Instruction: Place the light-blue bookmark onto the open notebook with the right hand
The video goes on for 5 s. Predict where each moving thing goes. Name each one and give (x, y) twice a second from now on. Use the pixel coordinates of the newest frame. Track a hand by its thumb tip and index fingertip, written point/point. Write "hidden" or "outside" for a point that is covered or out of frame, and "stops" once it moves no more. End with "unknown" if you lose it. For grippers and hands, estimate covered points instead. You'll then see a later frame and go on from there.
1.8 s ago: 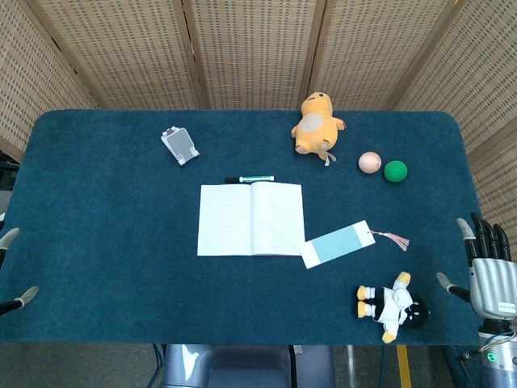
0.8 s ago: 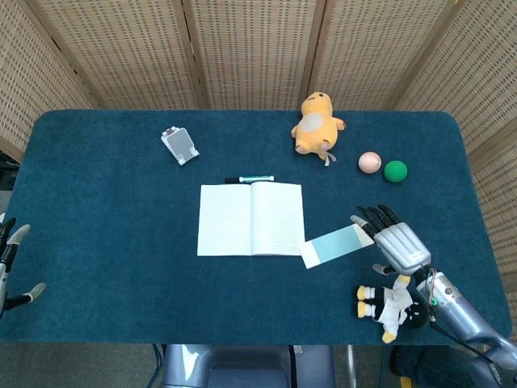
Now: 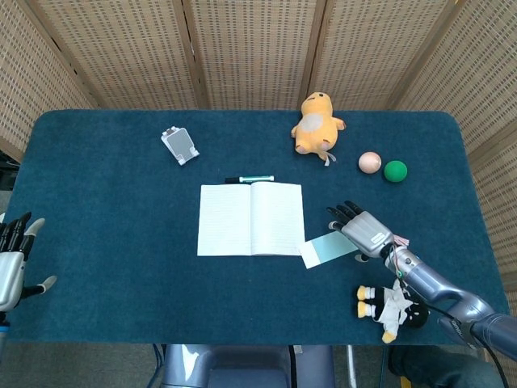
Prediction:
light-blue bookmark with pink tassel: (338, 244) (338, 244) (338, 244) (338, 244) (338, 244) (337, 245) (333, 245) (328, 239) (314, 223) (274, 203) (244, 204)
left robot hand: (55, 277)/(43, 219) (57, 277)/(46, 218) (58, 276)/(47, 218) (59, 276)/(47, 218) (59, 277)/(48, 219) (59, 278)/(49, 219) (60, 278)/(49, 220) (59, 278)/(49, 220) (57, 277)/(47, 219) (53, 273)/(41, 215) (51, 268)/(38, 210)
right robot hand: (356, 257)/(330, 226) (352, 257)/(324, 228) (350, 257)/(323, 229) (349, 256)/(322, 230) (349, 256)/(322, 230) (347, 257)/(321, 232) (344, 258)/(319, 233) (340, 251)/(316, 226) (328, 234)/(302, 211) (283, 214)/(257, 196) (247, 218)/(221, 207)

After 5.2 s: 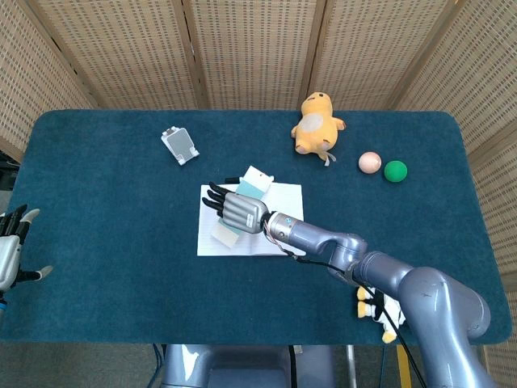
light-blue bookmark with pink tassel: (242, 207) (247, 213) (246, 212) (238, 220) (235, 223) (235, 223) (235, 223) (235, 223) (237, 222) stops
right robot hand: (245, 223)/(219, 213) (255, 223)/(225, 223) (259, 212)/(222, 222) (261, 205)/(214, 219) (252, 216)/(218, 198) (270, 228)/(239, 209) (250, 240)/(218, 223) (251, 247)/(221, 233) (254, 246)/(226, 234) stops

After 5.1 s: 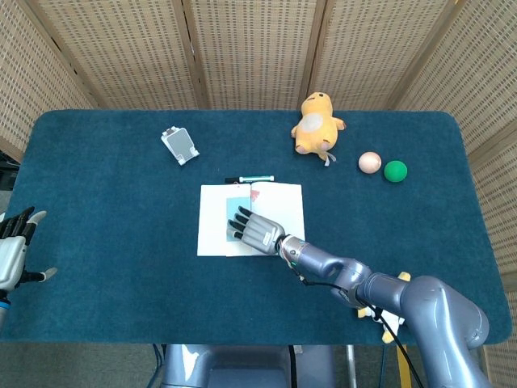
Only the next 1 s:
right robot hand: (255, 244)/(228, 232) (253, 243)/(225, 230) (262, 224)/(229, 201)

